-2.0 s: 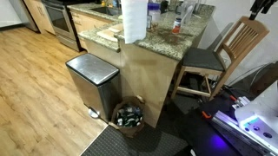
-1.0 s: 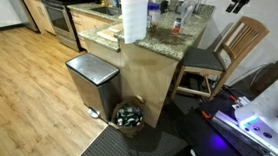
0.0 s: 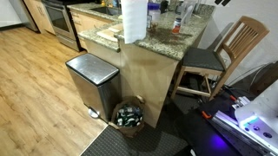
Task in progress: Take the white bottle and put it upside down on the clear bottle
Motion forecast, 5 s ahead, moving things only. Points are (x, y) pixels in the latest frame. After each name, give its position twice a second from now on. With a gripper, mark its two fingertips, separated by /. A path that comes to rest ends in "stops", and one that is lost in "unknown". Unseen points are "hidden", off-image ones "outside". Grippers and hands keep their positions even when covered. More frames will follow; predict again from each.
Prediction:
gripper: (223, 5)/(217, 4) outside/(215, 1) (222, 9)/(217, 12) (220, 7)/(215, 10) (208, 12)/(206, 15) (207, 7)/(205, 13) (205, 9)/(204, 14) (203, 11)/(204, 16) (204, 11)/(204, 16) (180, 17)/(181, 23) (183, 16)/(183, 21)

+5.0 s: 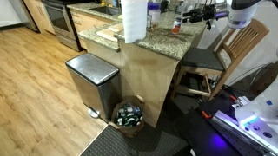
white bottle with orange label: (176, 26) (176, 26) (176, 26) (175, 26) (172, 26) (169, 25) (169, 25) (169, 25) (169, 25) (172, 20) hidden
gripper: (183, 16)/(183, 21) (186, 16)/(184, 21) (185, 19)/(184, 25) (185, 19)/(183, 25) (179, 20)/(177, 26) (179, 20)/(176, 26) (177, 19)/(174, 24) (172, 19)/(169, 24) (170, 20)/(168, 23) (170, 20)/(168, 23) outside

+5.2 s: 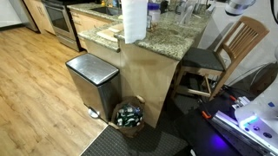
gripper: outside outside outside outside outside outside (184, 11)/(187, 4) (184, 12)/(186, 6) (184, 10)/(187, 5) (185, 9)/(188, 5) (185, 8)/(188, 6)

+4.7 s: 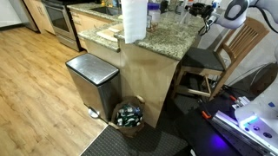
white bottle with orange label: (189, 3) (189, 3) (190, 5) (192, 6) (193, 6) (192, 9) (191, 11) stops
gripper: (186, 8)/(188, 5) (185, 8)/(188, 6) (186, 11)/(188, 10) (189, 12)/(192, 11) (189, 12)/(192, 11) (188, 14)/(190, 13) (189, 19)/(192, 18) (188, 20)/(190, 18) (187, 20)/(190, 19) (191, 18)/(194, 17) (190, 16)/(193, 16)

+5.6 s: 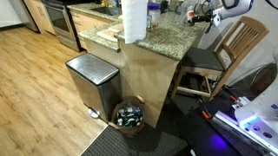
white bottle with orange label: (191, 16) (191, 18) (192, 12) (190, 8) (184, 5) (185, 9) (187, 12) (190, 14) (191, 15) (188, 12) hidden
gripper: (189, 23)/(192, 23) (189, 25)/(193, 24) (191, 18)/(195, 16) (189, 14)/(192, 11) (181, 11)/(182, 8) (183, 16)/(183, 14) (186, 18)/(186, 19) (189, 18)/(191, 18) (192, 21)/(194, 21) (186, 17)/(188, 16) (185, 18)/(186, 17)

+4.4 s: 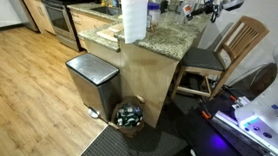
white bottle with orange label: (188, 12) hidden hidden hidden hidden (162, 1) (158, 1) (155, 0) stops
gripper: (187, 17)/(189, 17) (185, 18)/(186, 17) (182, 18)/(182, 16) (166, 1)/outside outside outside outside outside outside (153, 1)/outside (155, 5)/outside

